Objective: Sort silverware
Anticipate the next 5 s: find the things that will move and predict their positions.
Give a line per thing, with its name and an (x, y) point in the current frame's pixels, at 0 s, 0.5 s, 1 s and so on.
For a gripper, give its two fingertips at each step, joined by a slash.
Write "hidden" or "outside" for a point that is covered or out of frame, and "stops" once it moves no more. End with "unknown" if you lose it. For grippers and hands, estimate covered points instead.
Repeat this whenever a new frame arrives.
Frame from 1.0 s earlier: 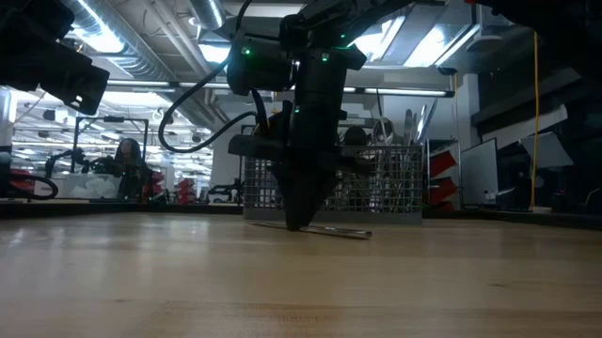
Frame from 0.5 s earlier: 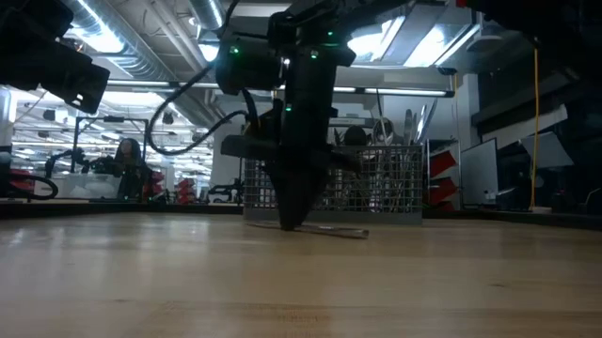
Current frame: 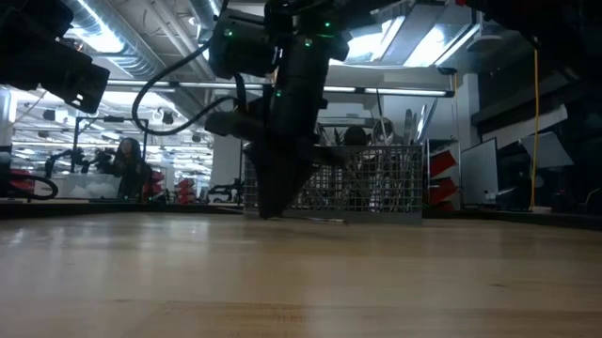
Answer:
silver table knife: (281, 216) (248, 163) (297, 99) (346, 36) (399, 26) (400, 47) (397, 75) (395, 103) (403, 125) (410, 146) (412, 148)
robot's left gripper: (106, 76)/(91, 66) (106, 74)/(91, 64) (108, 64)/(93, 53) (114, 34)/(98, 24) (116, 28)/(100, 18) (125, 35)/(113, 26) (125, 34)/(113, 25) (126, 32)/(114, 24) (126, 32)/(114, 24) (137, 44)/(129, 38) (142, 75)/(138, 72)
robot's right gripper: (267, 211)/(272, 212) (230, 161)/(236, 163) (260, 82)/(264, 85) (333, 32)/(336, 33) (384, 8)/(387, 8) (397, 41)/(399, 43) (403, 64)/(405, 65) (398, 97)/(400, 97) (393, 130)/(396, 130) (391, 134)/(399, 135) (402, 133)/(409, 134)

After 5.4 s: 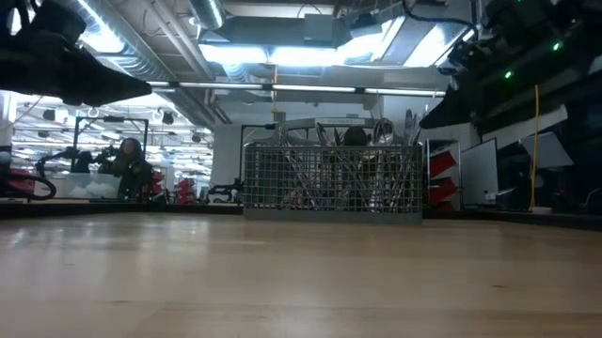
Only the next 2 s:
robot's left gripper: (151, 88)/(149, 86) (159, 98)/(160, 97) stops
robot's right gripper: (422, 124)/(428, 125) (474, 77)/(477, 82) (491, 44)/(485, 59) (469, 77)/(464, 87) (467, 103)/(463, 110)

